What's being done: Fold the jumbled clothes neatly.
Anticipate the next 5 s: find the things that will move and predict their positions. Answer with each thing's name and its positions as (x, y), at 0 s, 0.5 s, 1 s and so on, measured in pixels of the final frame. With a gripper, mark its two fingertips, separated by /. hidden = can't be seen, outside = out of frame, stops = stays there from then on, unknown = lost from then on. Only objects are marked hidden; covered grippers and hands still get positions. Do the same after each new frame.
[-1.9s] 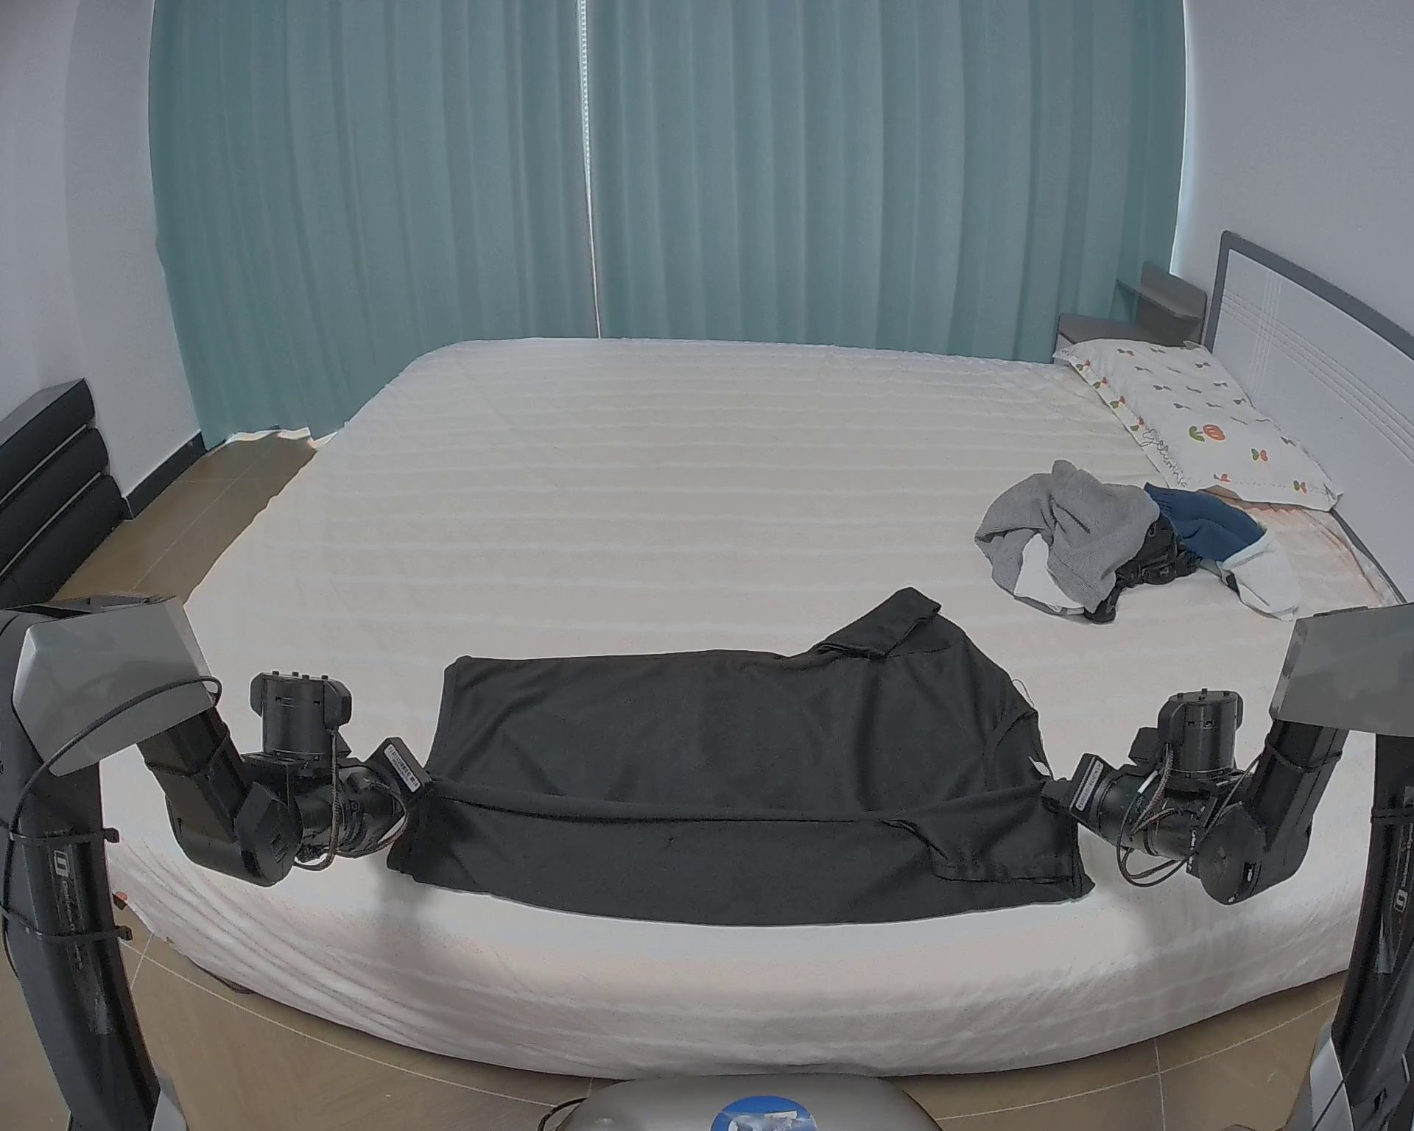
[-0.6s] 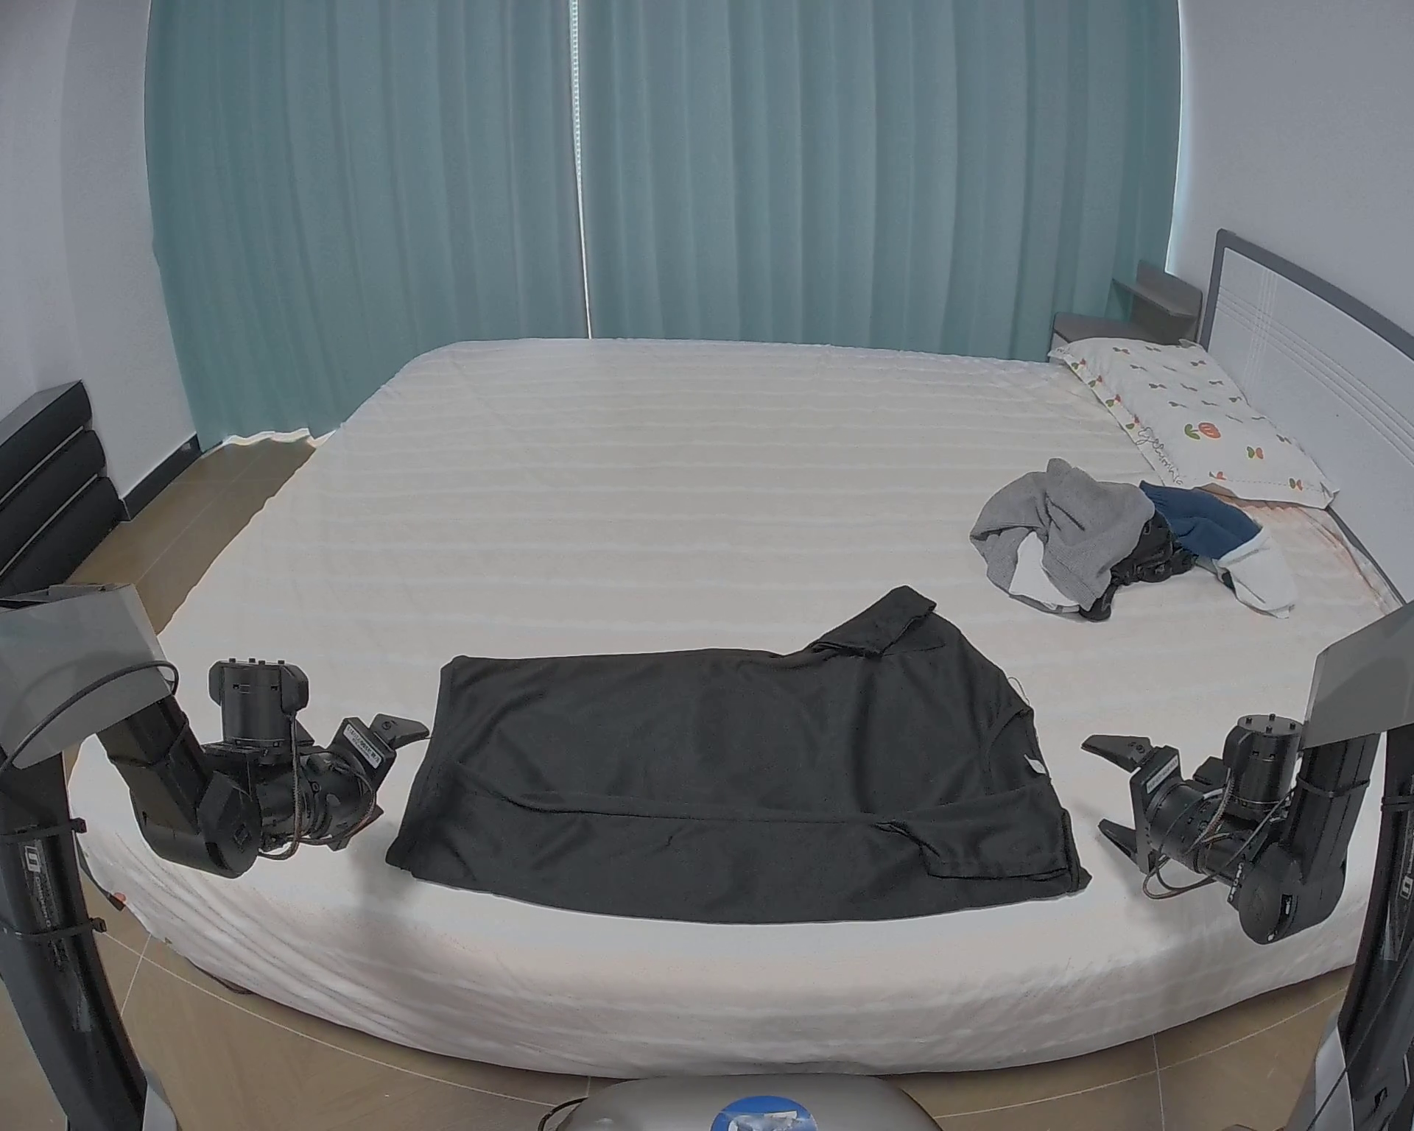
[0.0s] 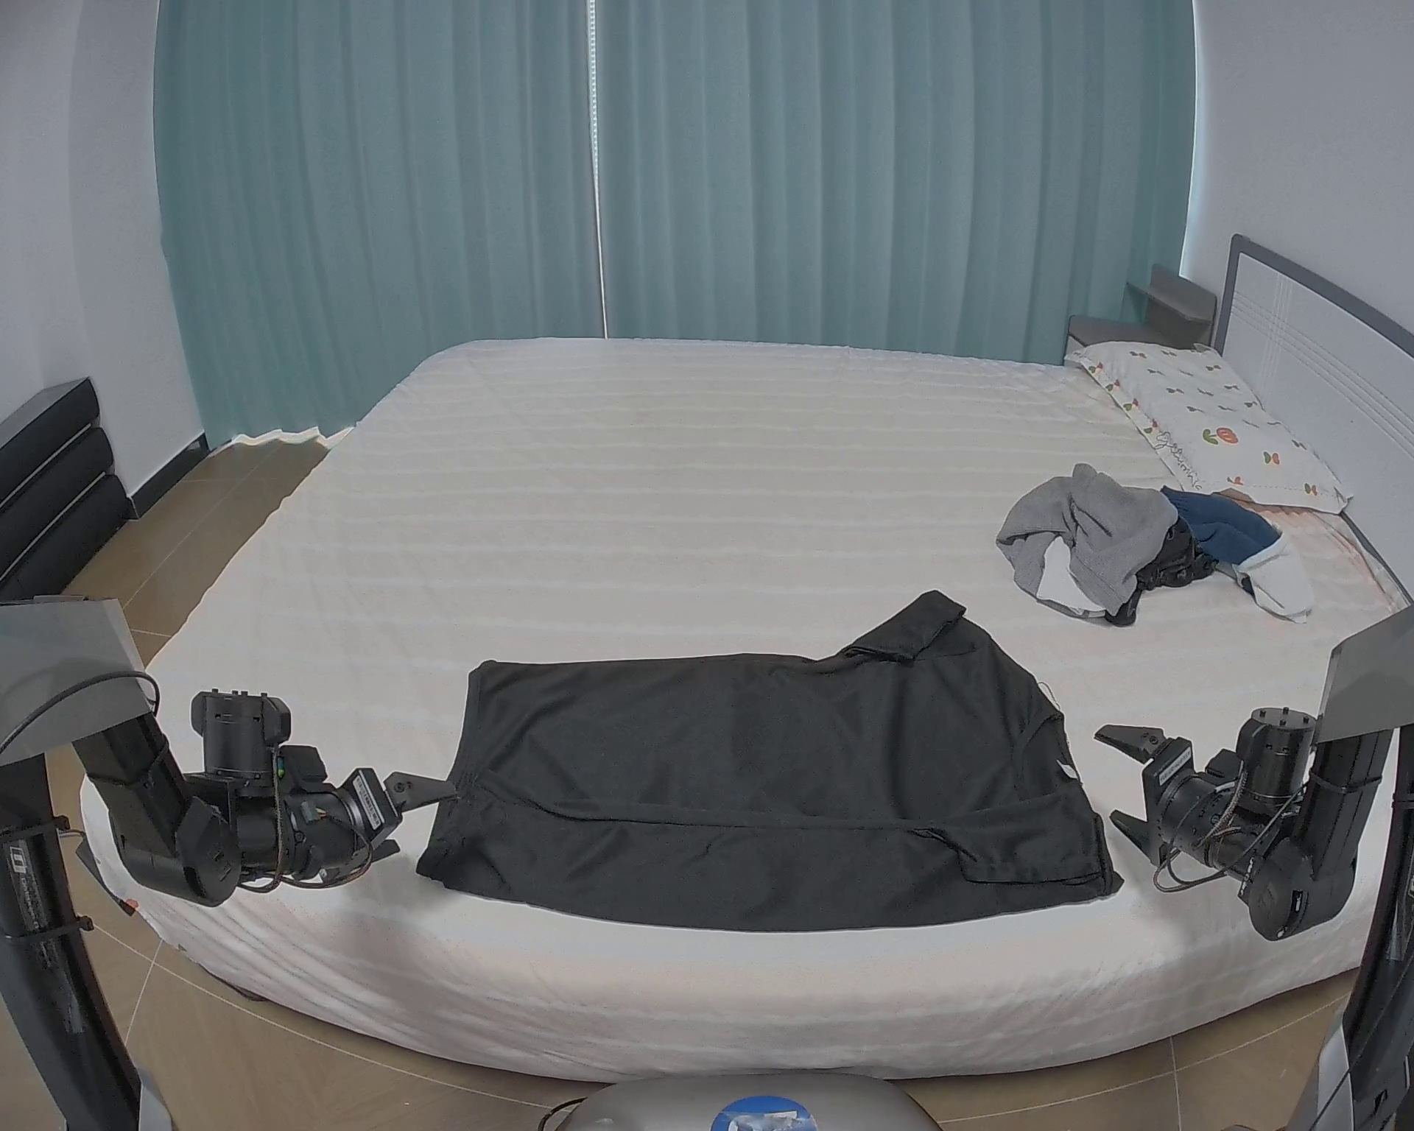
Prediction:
robot's left gripper: (397, 845)/(453, 793) (422, 842)/(482, 799) (428, 856)/(481, 820) (420, 883)/(423, 881) (410, 872)/(439, 856) (413, 858)/(475, 823) (423, 870)/(427, 868) (412, 900)/(416, 899) (373, 860)/(434, 816) (431, 789)/(492, 734) (454, 804)/(520, 754)
robot's right gripper: (1105, 726)/(1117, 806) (1103, 726)/(1117, 805) (1101, 730)/(1115, 809) (1104, 727)/(1116, 806) (1101, 731)/(1114, 810) (1098, 735)/(1111, 814) (1098, 735)/(1111, 815) (1098, 736)/(1111, 815) (1091, 742)/(1105, 821) (1072, 766)/(1093, 840) (1069, 774)/(1091, 847)

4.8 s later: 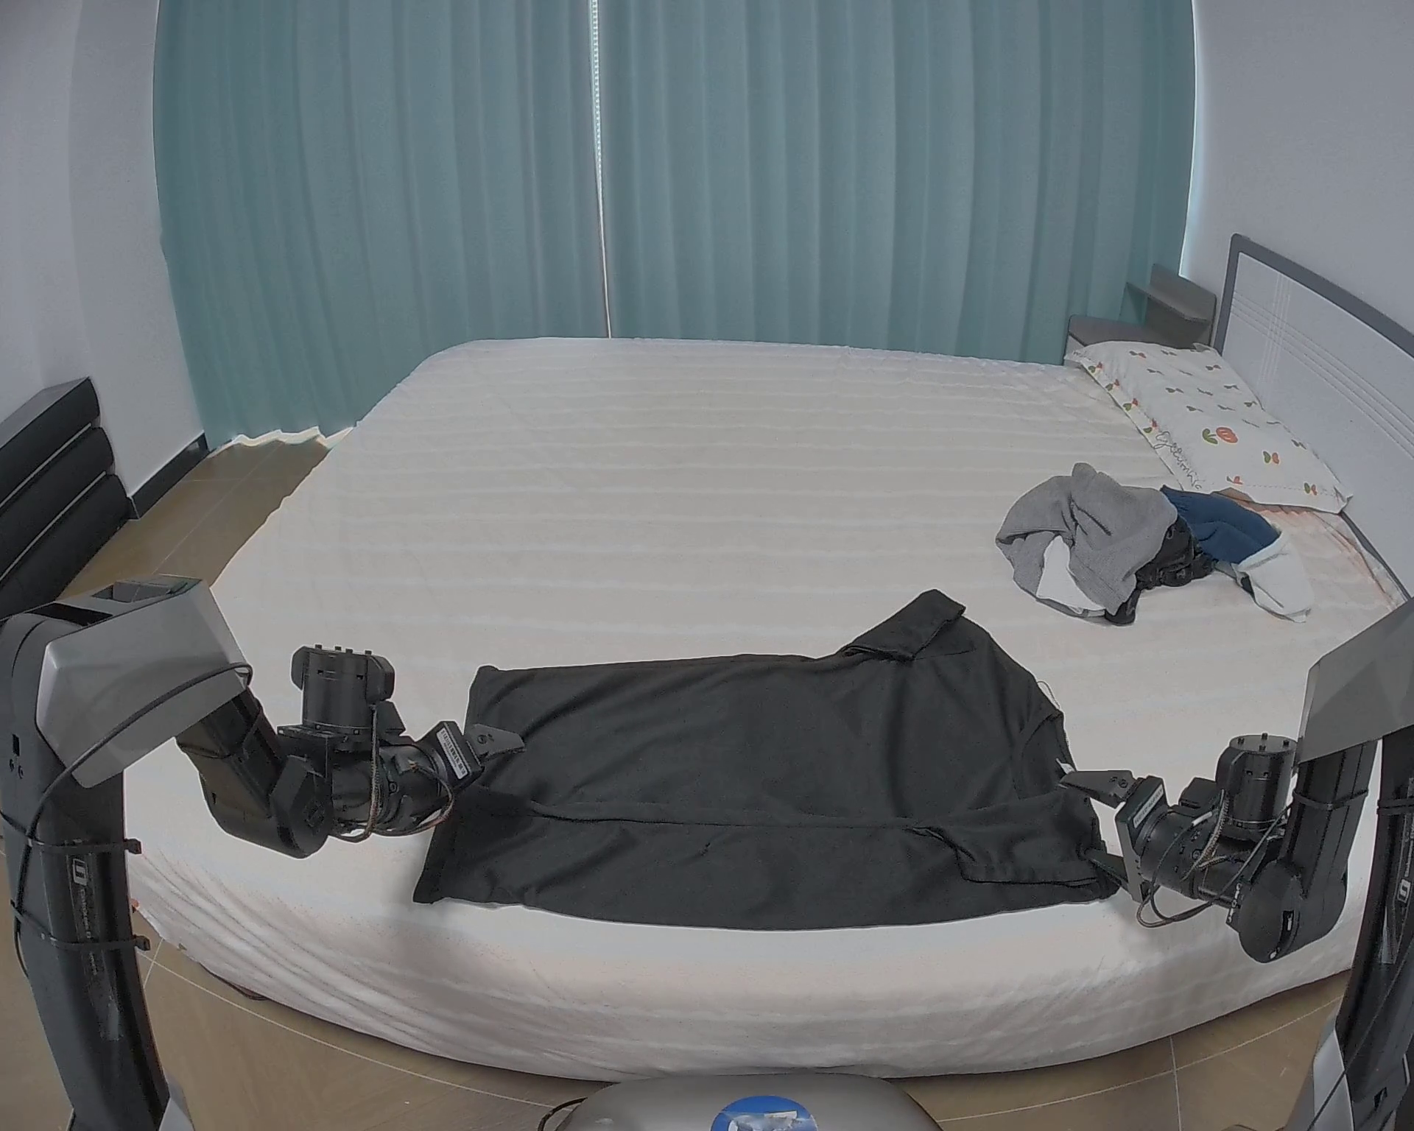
robot's left gripper: (451, 796)/(517, 746) (467, 802)/(505, 773) (466, 786)/(470, 783) (447, 755)/(451, 752) (444, 751)/(449, 748) (445, 752)/(449, 748) (445, 752)/(449, 749) (439, 764)/(443, 761) (417, 769)/(422, 767) (435, 780)/(440, 778) (444, 769)/(448, 767)
robot's right gripper: (1069, 772)/(1091, 845) (1069, 775)/(1091, 847) (1070, 771)/(1095, 842) (1049, 755)/(1091, 806) (1029, 751)/(1084, 784) (1022, 743)/(1077, 774) (1052, 777)/(1065, 783) (1079, 759)/(1082, 761) (1091, 730)/(1093, 732) stops

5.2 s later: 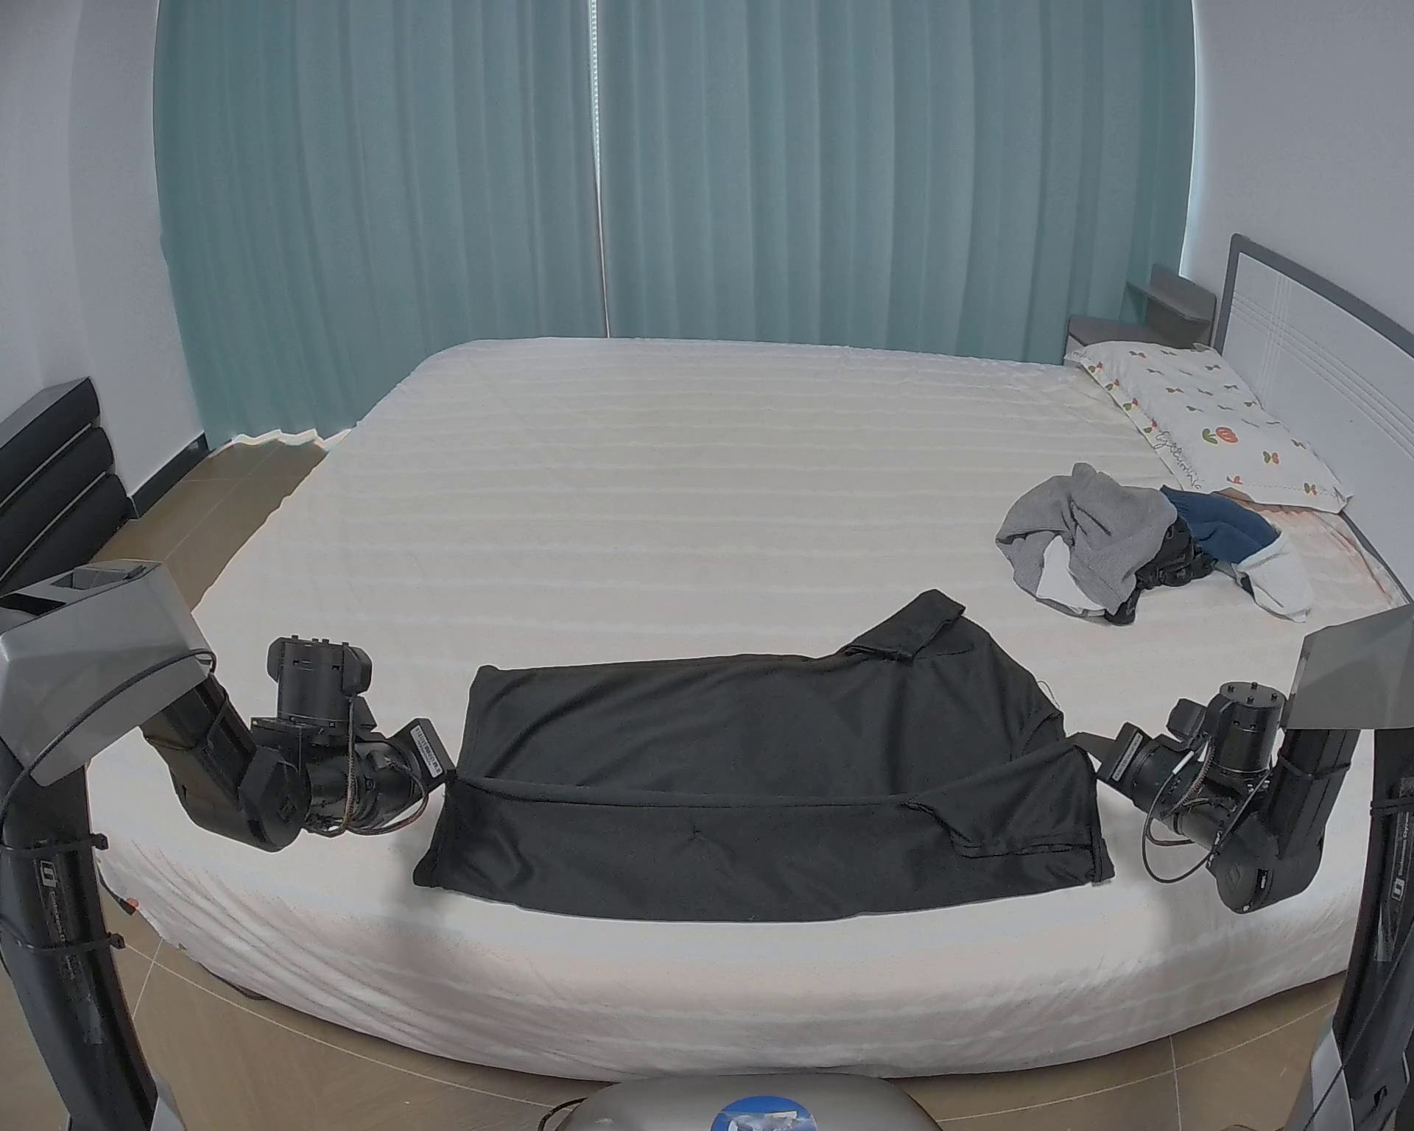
black shirt: (782, 780) (782, 780) (783, 787) (785, 803) (787, 822) stops
robot's left gripper: (446, 773)/(450, 770) (436, 795)/(478, 766) (412, 791)/(473, 731) (410, 769)/(465, 703) (415, 728)/(466, 658) (444, 687)/(495, 625) (464, 713)/(520, 662) (476, 687)/(480, 684) (474, 707)/(477, 704) stops
robot's right gripper: (1085, 729)/(1088, 731) (1052, 736)/(1081, 755) (1077, 688)/(1095, 756) (1097, 683)/(1108, 756) (1094, 686)/(1106, 760) (1089, 693)/(1103, 765) (1087, 696)/(1102, 768) (1060, 689)/(1089, 748) (1018, 648)/(1072, 687) (989, 620)/(1046, 658) (985, 639)/(1031, 669)

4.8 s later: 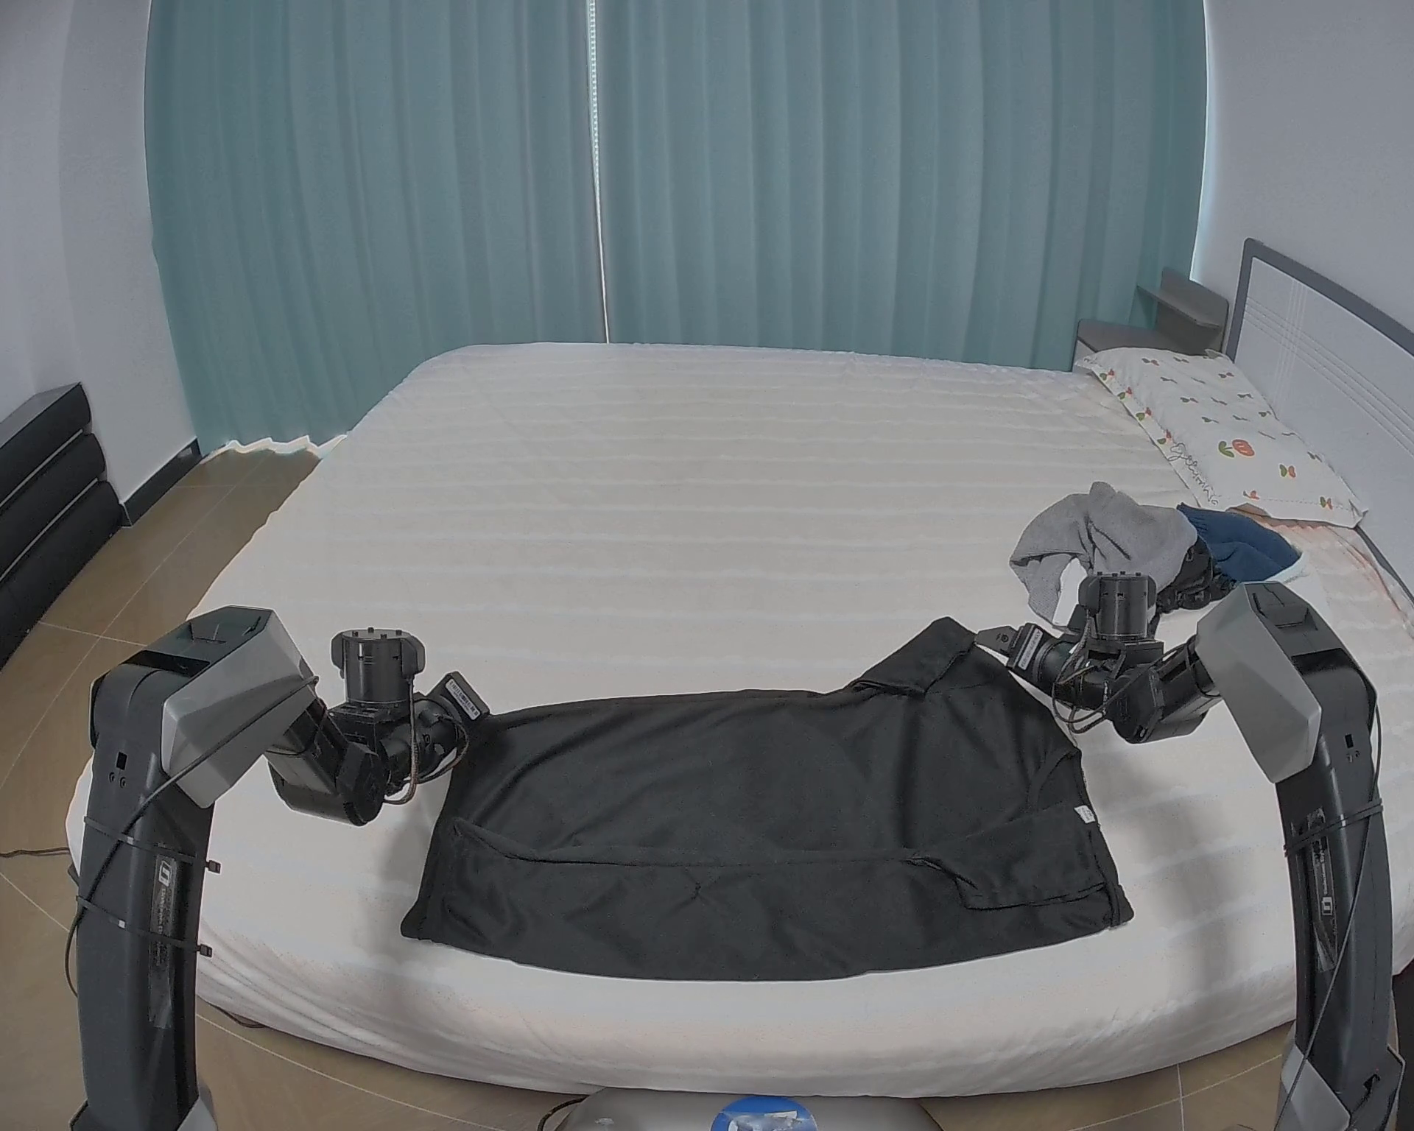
black shirt: (787, 824) (787, 824) (780, 813) (772, 799) (767, 793) (765, 800) (763, 800) (763, 803) (768, 820) (774, 839) (775, 848)
robot's left gripper: (473, 711)/(477, 708) (473, 710)/(477, 707) (460, 689)/(464, 686) (428, 651)/(432, 647) (426, 645)/(430, 641) (424, 644)/(427, 640) (421, 637)/(425, 633) (418, 637)/(421, 634) (412, 666)/(416, 662) (412, 717)/(417, 714) (407, 768)/(411, 765)
robot's right gripper: (983, 630)/(1039, 667) (1009, 657)/(1012, 659) (1023, 629)/(1026, 631) (1037, 603)/(1040, 606) (1049, 594)/(1052, 596) (1046, 622)/(1049, 625) (1063, 621)/(1065, 623) (1066, 634)/(1069, 637) (1062, 671)/(1065, 673) (1069, 710)/(1073, 711) (1078, 758)/(1081, 760)

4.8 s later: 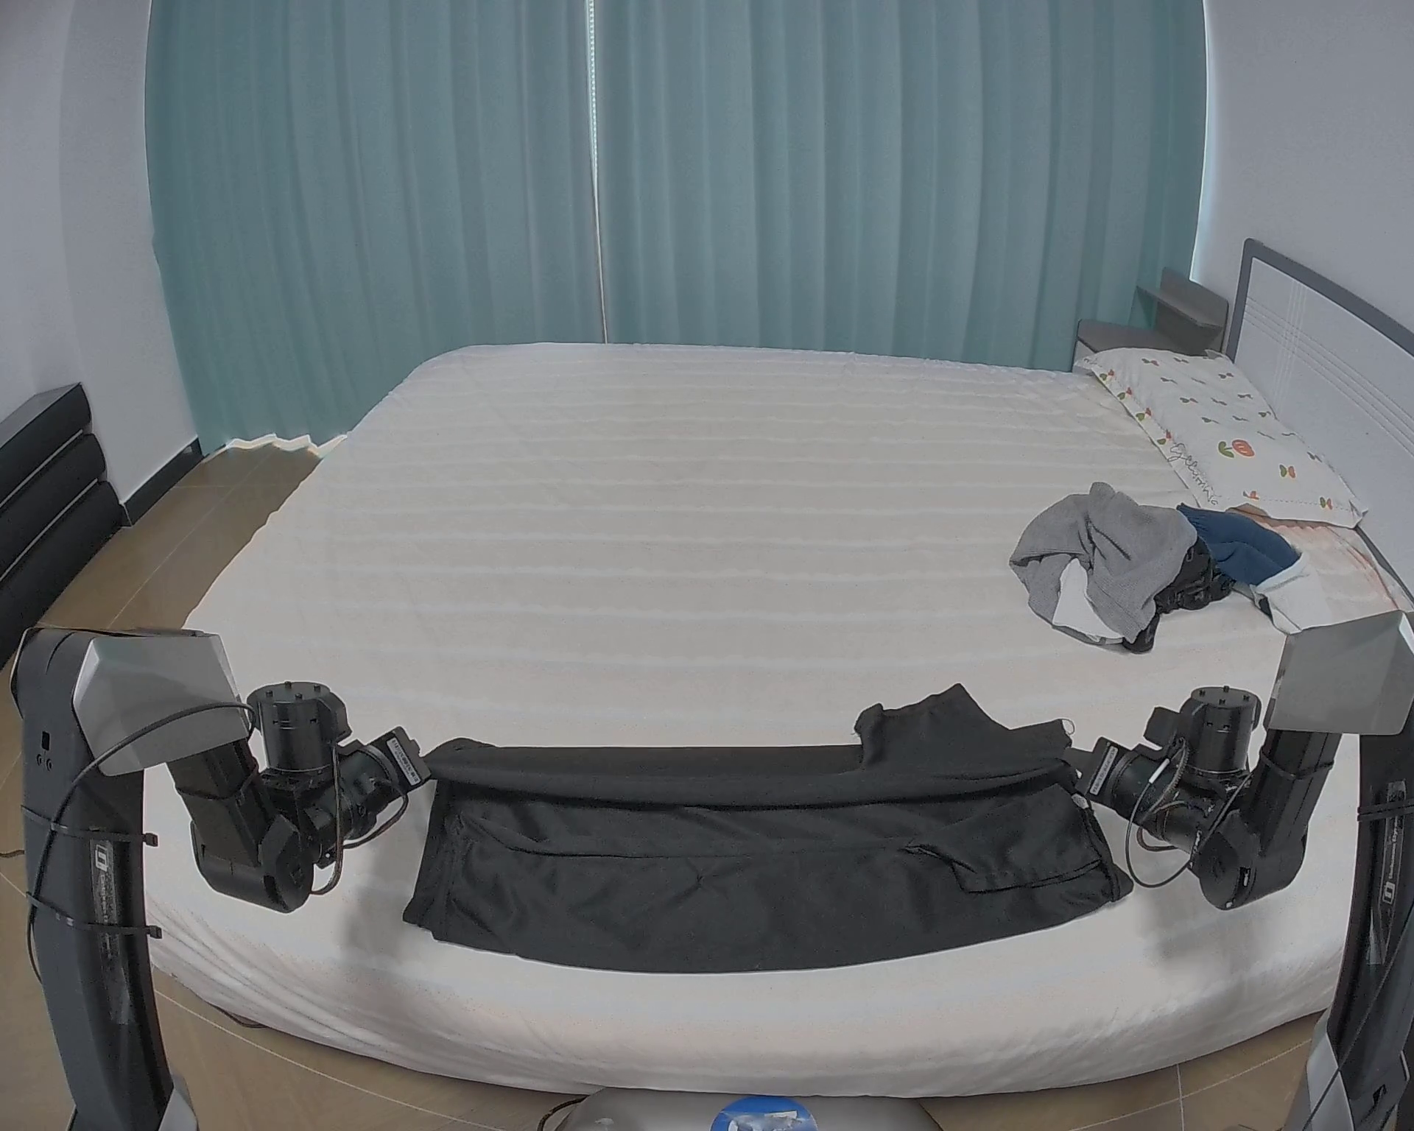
robot's left gripper: (408, 750)/(412, 748) (407, 788)/(412, 786) (409, 804)/(413, 801) (372, 813)/(444, 777) (388, 773)/(449, 718) (453, 746)/(508, 687) (448, 772)/(508, 721) (459, 759)/(462, 756) (437, 744)/(440, 740) stops
robot's right gripper: (1074, 744)/(1077, 745) (1082, 779)/(1086, 780) (1083, 812)/(1086, 814) (1064, 766)/(1118, 800) (1060, 695)/(1102, 746) (1039, 689)/(1069, 751) (1037, 699)/(1068, 760) (1038, 700)/(1068, 760) (1046, 695)/(1075, 756) (1049, 688)/(1079, 748) (1060, 690)/(1089, 751)

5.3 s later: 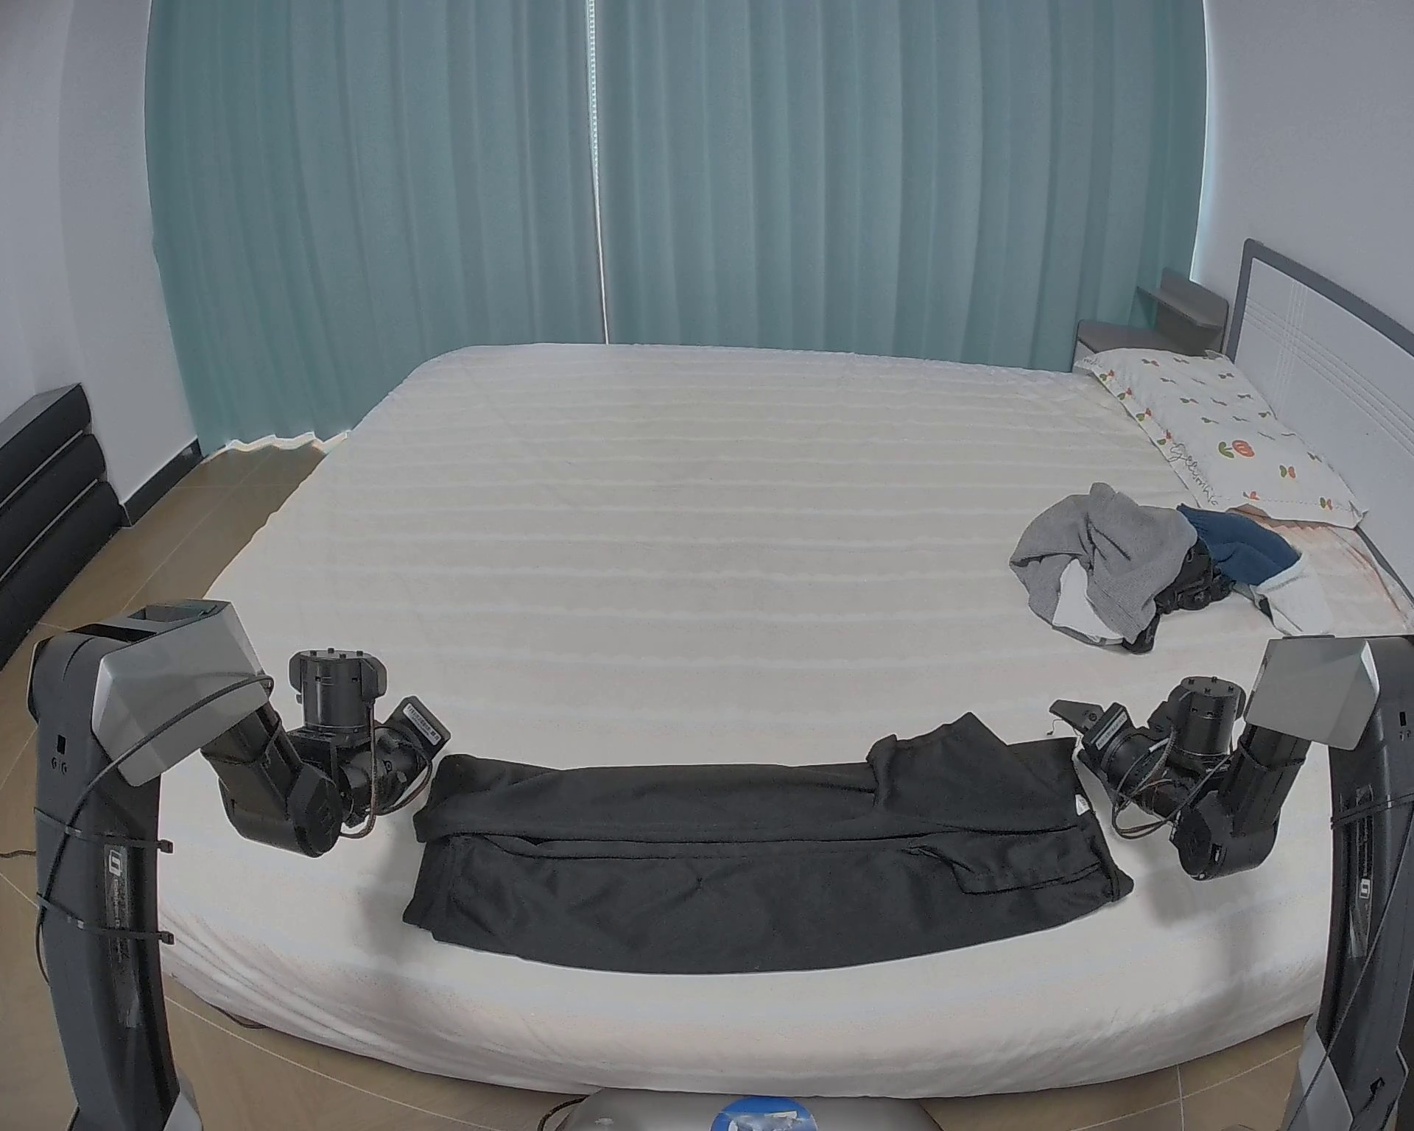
robot's left gripper: (432, 742)/(435, 738) (438, 734)/(441, 730) (447, 738)/(457, 726) (446, 776)/(510, 726) (449, 752)/(453, 749) (439, 755)/(452, 745) (398, 760)/(445, 696) stops
robot's right gripper: (1058, 698)/(1083, 745) (1073, 720)/(1075, 723) (1060, 695)/(1088, 745) (1057, 696)/(1089, 752) (1056, 696)/(1088, 752) (1057, 696)/(1089, 752) (1085, 662)/(1120, 719) (1003, 695)/(1060, 737) (972, 720)/(1033, 748) (1022, 747)/(1025, 748) (1052, 764)/(1055, 765)

